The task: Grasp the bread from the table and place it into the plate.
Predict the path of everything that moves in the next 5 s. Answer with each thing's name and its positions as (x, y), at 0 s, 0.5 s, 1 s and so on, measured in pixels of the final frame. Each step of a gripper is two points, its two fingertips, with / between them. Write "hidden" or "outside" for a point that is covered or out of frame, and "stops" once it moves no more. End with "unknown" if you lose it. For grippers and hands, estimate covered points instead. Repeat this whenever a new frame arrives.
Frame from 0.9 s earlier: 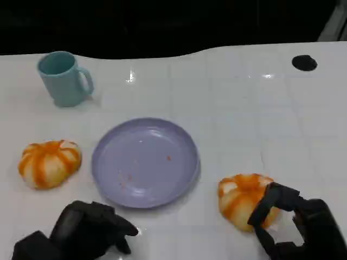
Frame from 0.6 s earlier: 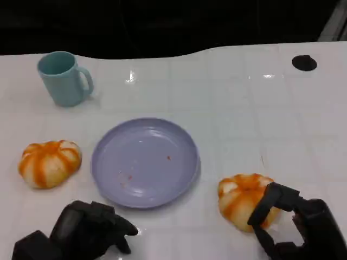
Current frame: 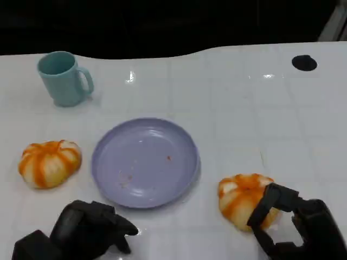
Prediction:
orange-striped bread bun: (249, 202) (249, 202) (249, 202) (249, 202) (246, 196) (237, 182) (229, 168) (197, 153) (171, 152) (159, 160) (151, 165)
left gripper: (129, 253)/(137, 232) (129, 253)/(137, 232) (130, 253)/(137, 231) (130, 253)/(138, 231) (130, 253)/(139, 232) (131, 253)/(140, 232) (132, 254)/(141, 233) (131, 254)/(140, 233) (133, 254)/(142, 233) (135, 255)/(145, 234) (136, 256)/(146, 234)
right gripper: (253, 227)/(248, 224) (247, 227)/(230, 208) (264, 233)/(229, 172) (261, 238)/(226, 181) (255, 233)/(223, 181) (243, 215)/(219, 170) (230, 196)/(214, 158) (200, 180)/(184, 146) (178, 176)/(157, 140) (170, 182)/(145, 139) (172, 186)/(147, 136)

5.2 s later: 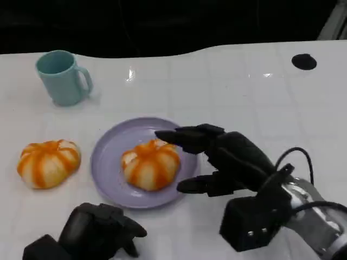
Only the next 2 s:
right gripper: (177, 187)/(156, 134) (205, 191)/(188, 164) (223, 205)/(211, 188) (238, 221)/(231, 212) (250, 235)/(247, 230)

